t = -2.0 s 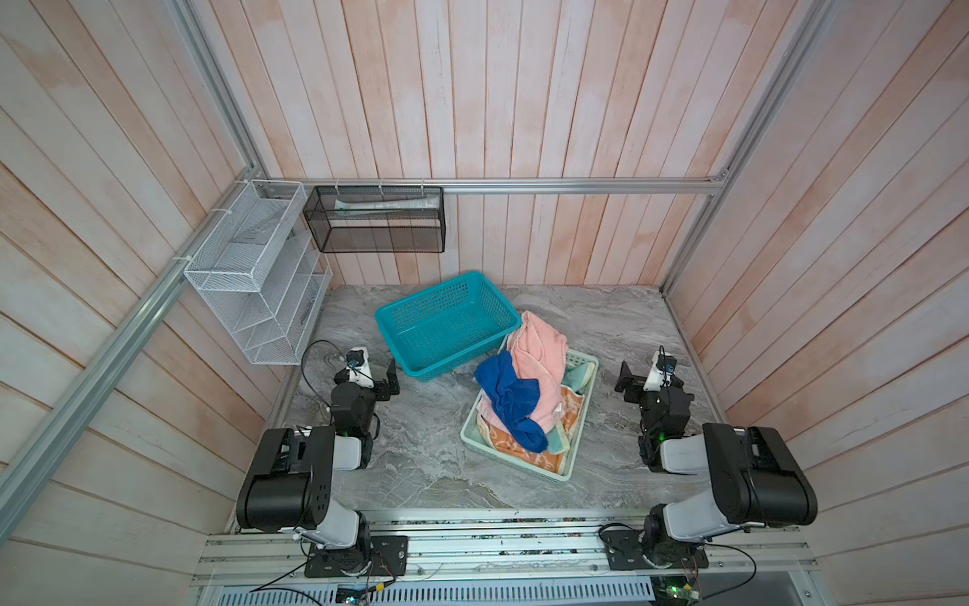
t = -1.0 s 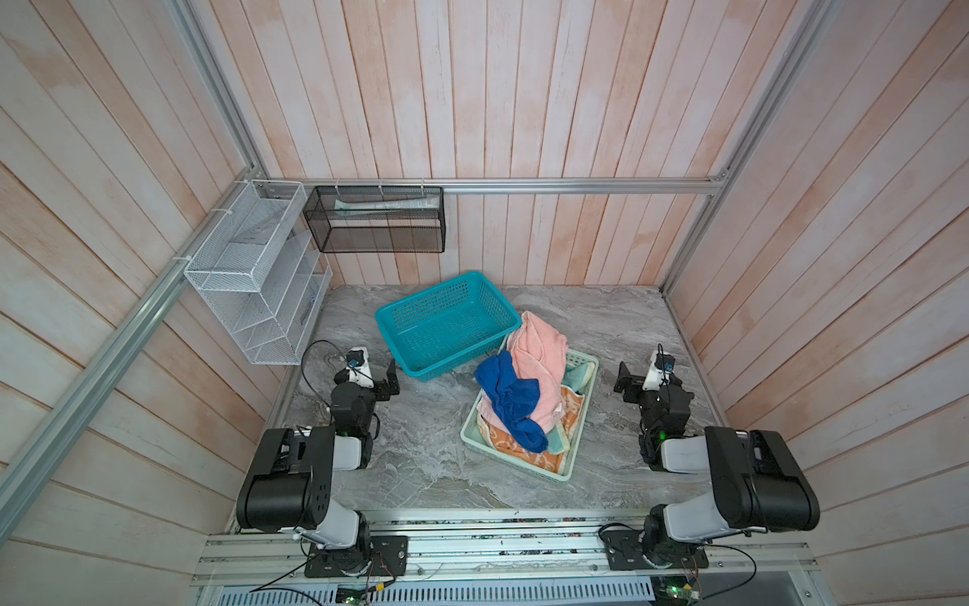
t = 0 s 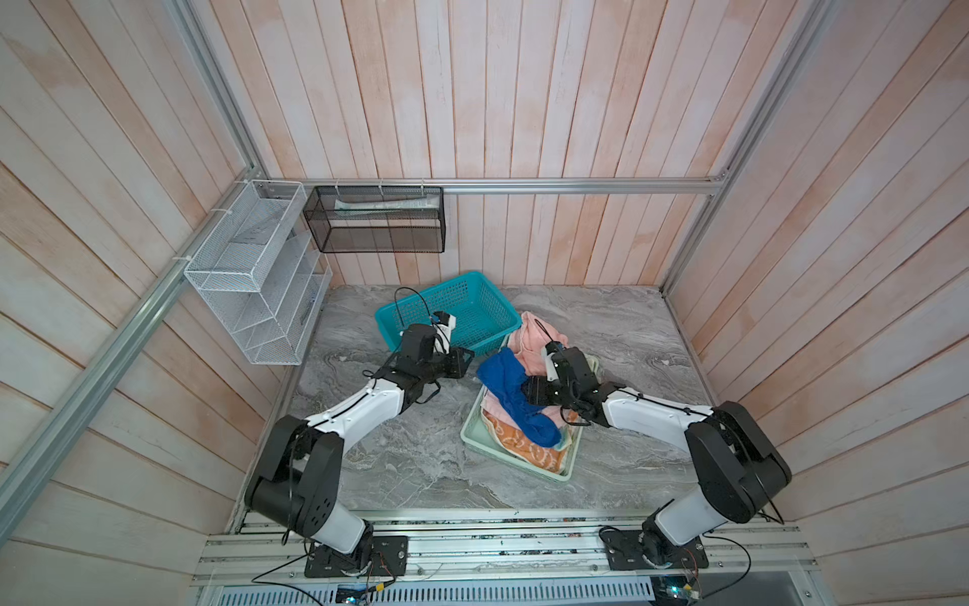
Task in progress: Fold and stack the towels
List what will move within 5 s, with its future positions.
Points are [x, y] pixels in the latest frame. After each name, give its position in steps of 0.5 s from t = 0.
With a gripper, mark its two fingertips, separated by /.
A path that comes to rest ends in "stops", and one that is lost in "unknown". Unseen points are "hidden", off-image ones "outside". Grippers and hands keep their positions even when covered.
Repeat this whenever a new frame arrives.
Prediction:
blue towel: [516, 397] [564, 367] [586, 346] [587, 345] [583, 339] [567, 326] [513, 338] [500, 309] [466, 368] [475, 420] [480, 415]
teal plastic basket: [448, 324] [443, 318] [434, 308] stops
pale green plastic basket: [531, 408] [572, 378] [594, 357] [594, 356] [594, 356] [593, 358] [589, 367] [590, 368] [591, 368] [591, 368] [622, 338]
pink towel: [531, 371] [576, 349] [601, 333] [603, 333] [603, 335] [602, 341] [592, 345] [586, 342] [583, 341] [583, 336] [621, 315]
orange patterned towel: [535, 429] [571, 398] [592, 374] [594, 373] [593, 373] [589, 375] [583, 386] [583, 386] [583, 386] [583, 386] [613, 351]
robot's left gripper: [464, 354]/[473, 354] [462, 356]/[468, 354] [438, 344]/[445, 341] [456, 337]/[466, 335] [475, 343]/[487, 341] [477, 329]/[481, 329] [453, 337]/[457, 337] [454, 326]/[457, 326] [426, 327]/[430, 326] [451, 417]/[462, 415] [475, 419]/[485, 417]
robot's right gripper: [522, 387]/[541, 387] [575, 354]/[593, 358] [594, 323]/[617, 329] [584, 326]/[608, 331] [582, 309]/[582, 309] [568, 280]/[568, 280] [527, 283]/[528, 283] [532, 220]/[532, 220] [468, 296]/[468, 296] [517, 393]/[531, 388] [557, 371]/[570, 370]

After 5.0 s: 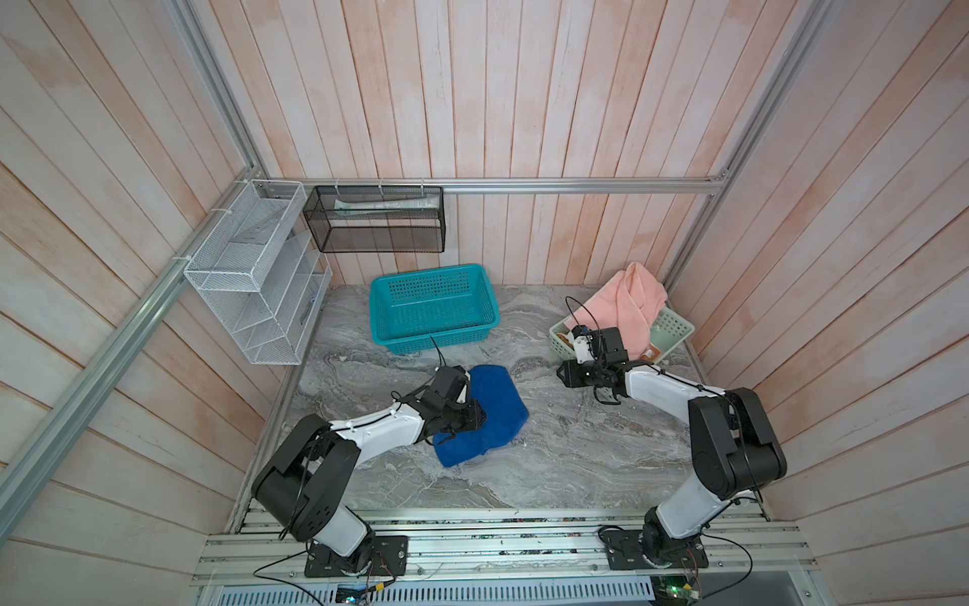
blue towel: [480, 415] [484, 405] [486, 400] [489, 400] [488, 409] [490, 401] [492, 394] [490, 392] [482, 385] [488, 370] [498, 347]
robot's left gripper: [475, 419]/[485, 417] [451, 399]/[466, 398] [443, 460]/[466, 460] [465, 453]/[465, 453] [504, 358]/[504, 358] [451, 446]/[475, 446] [467, 435]/[478, 435] [500, 380]/[500, 380] [490, 331]/[490, 331] [494, 329]/[494, 329] [496, 316]/[496, 316]
robot's right gripper: [557, 371]/[570, 370] [510, 410]/[522, 400] [505, 435]/[520, 424] [511, 418]/[529, 408] [524, 407]/[543, 396] [523, 419]/[542, 411] [527, 412]/[545, 405] [533, 401]/[551, 394] [523, 399]/[539, 391] [495, 379]/[511, 369] [519, 343]/[519, 343]

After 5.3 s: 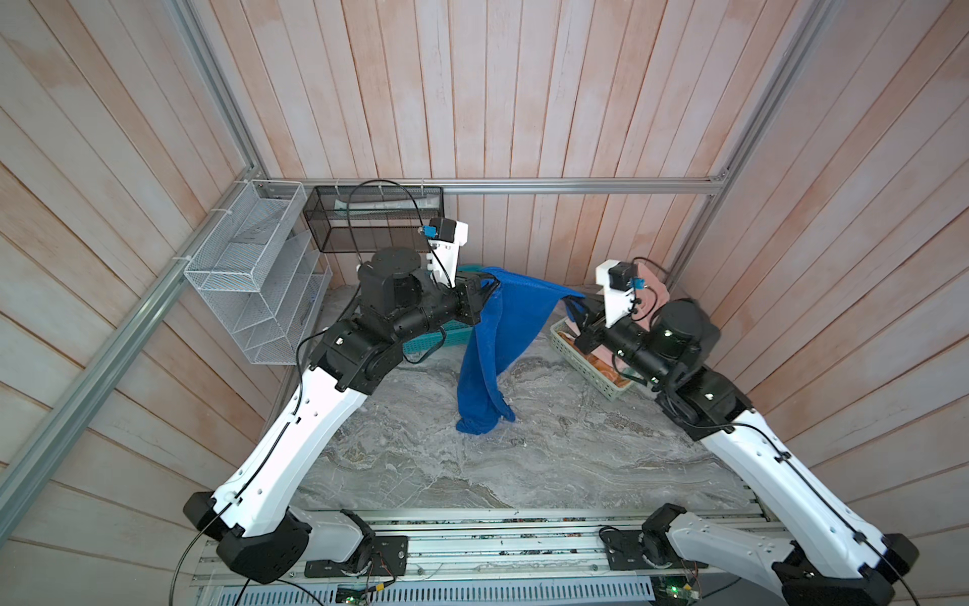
blue towel: [504, 333] [538, 308] [514, 321] [496, 331] [518, 318] [551, 329] [500, 364] [486, 393] [485, 399] [474, 397] [472, 386]
robot's left gripper: [499, 277]/[499, 277] [504, 218]/[504, 218] [486, 225]/[486, 225] [481, 299]/[481, 299] [494, 259]/[494, 259] [506, 216]/[506, 216] [465, 243]/[465, 243] [461, 328]/[461, 328] [452, 336]/[452, 336] [423, 327]/[423, 327] [434, 303]/[434, 303]
robot's right gripper: [559, 301]/[560, 301] [611, 222]/[612, 222] [570, 238]/[570, 237] [551, 308]/[551, 308] [596, 260]/[597, 260] [635, 207]/[636, 207] [550, 236]/[550, 236] [524, 328]/[524, 328] [511, 349]/[511, 349] [483, 329]/[483, 329] [507, 307]/[508, 307]

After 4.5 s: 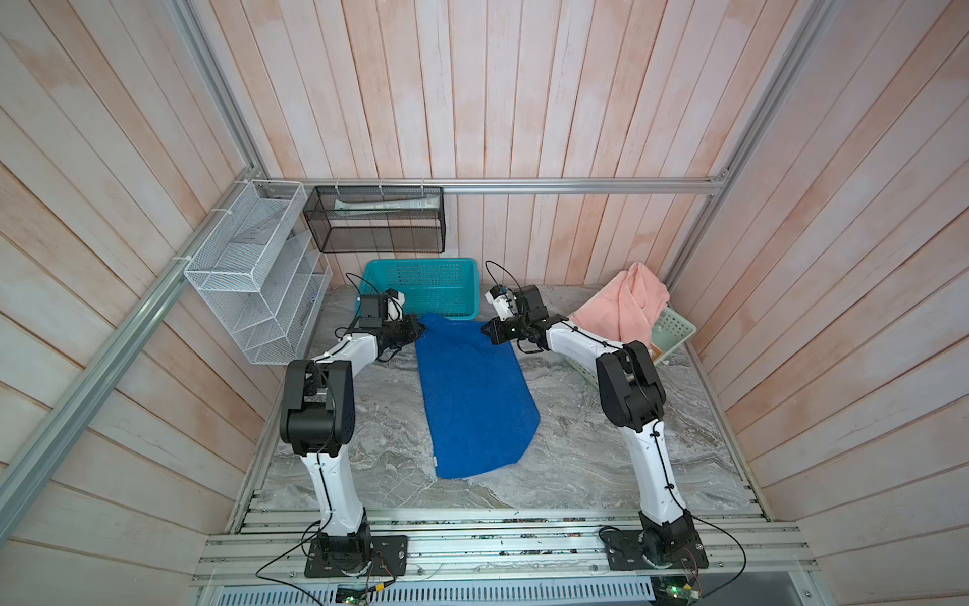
blue towel: [474, 397] [472, 386] [499, 360] [507, 365] [499, 351] [505, 312] [531, 318] [513, 349] [498, 369] [495, 378] [494, 389]
robot's left gripper: [423, 327]/[423, 327] [434, 303]/[434, 303] [460, 286]/[460, 286] [464, 266]/[464, 266] [454, 249]/[454, 249] [460, 254]/[460, 254] [453, 245]/[453, 245] [450, 243]/[450, 243] [453, 268]/[453, 268] [457, 342]/[457, 342] [458, 409]/[466, 406]
robot's right gripper: [483, 329]/[483, 329] [507, 307]/[508, 307] [569, 273]/[570, 272] [594, 267]/[595, 267] [571, 241]/[572, 240] [577, 253]/[578, 253] [626, 249]/[627, 248] [579, 229]/[580, 229] [545, 261]/[545, 261] [545, 337]/[545, 337] [541, 411]/[541, 410]

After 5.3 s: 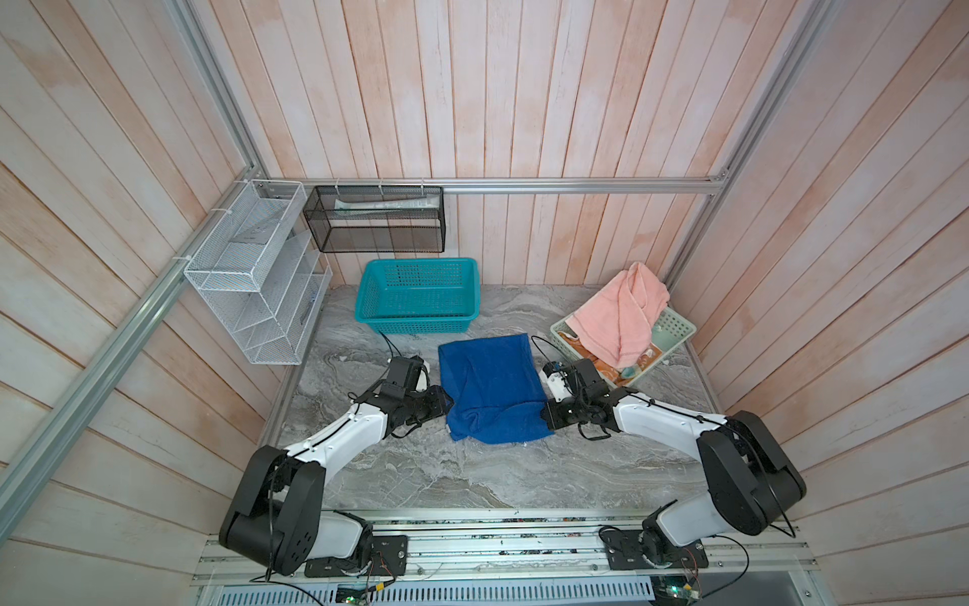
blue towel: [494, 389] [493, 389] [492, 389] [489, 395] [488, 400] [490, 404] [495, 413] [497, 409] [498, 397] [497, 380] [498, 414]
robot's left gripper: [440, 408]/[453, 403] [447, 437]/[459, 434] [460, 436]/[461, 436] [452, 435]/[452, 435] [440, 446]/[455, 444] [470, 440]/[484, 437] [473, 454]/[473, 454] [469, 442]/[469, 442] [448, 318]/[448, 318] [444, 290]/[444, 290] [447, 404]/[447, 404]
robot's right gripper: [541, 414]/[541, 414] [540, 421]/[541, 421] [540, 421]/[540, 421] [543, 423]/[543, 423] [542, 423]/[542, 423] [541, 424]/[542, 423] [546, 439]/[546, 439] [548, 447]/[548, 447] [540, 328]/[540, 327] [539, 290]/[539, 290] [546, 402]/[546, 402]

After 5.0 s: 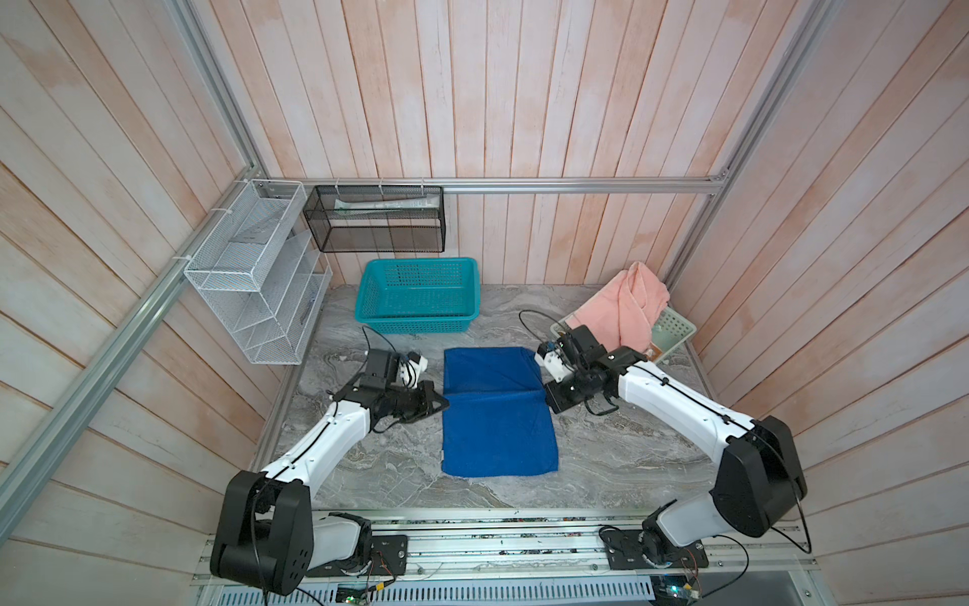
blue towel: [498, 414] [498, 417] [498, 418] [498, 418] [499, 424] [500, 432] stops
robot's left gripper: [447, 404]/[447, 404] [447, 444]/[447, 444] [449, 453]/[449, 453] [449, 452]/[449, 452] [444, 456]/[444, 456] [437, 475]/[448, 466] [452, 460]/[462, 455] [454, 495]/[465, 492] [441, 445]/[456, 438] [436, 372]/[447, 364] [451, 373]/[457, 367]
robot's right gripper: [546, 402]/[546, 402] [544, 433]/[555, 430] [550, 445]/[558, 446] [552, 434]/[553, 434] [560, 457]/[561, 457] [557, 460]/[567, 463] [538, 416]/[546, 417] [534, 480]/[542, 479] [541, 416]/[552, 417] [531, 369]/[542, 369] [533, 374]/[543, 374]

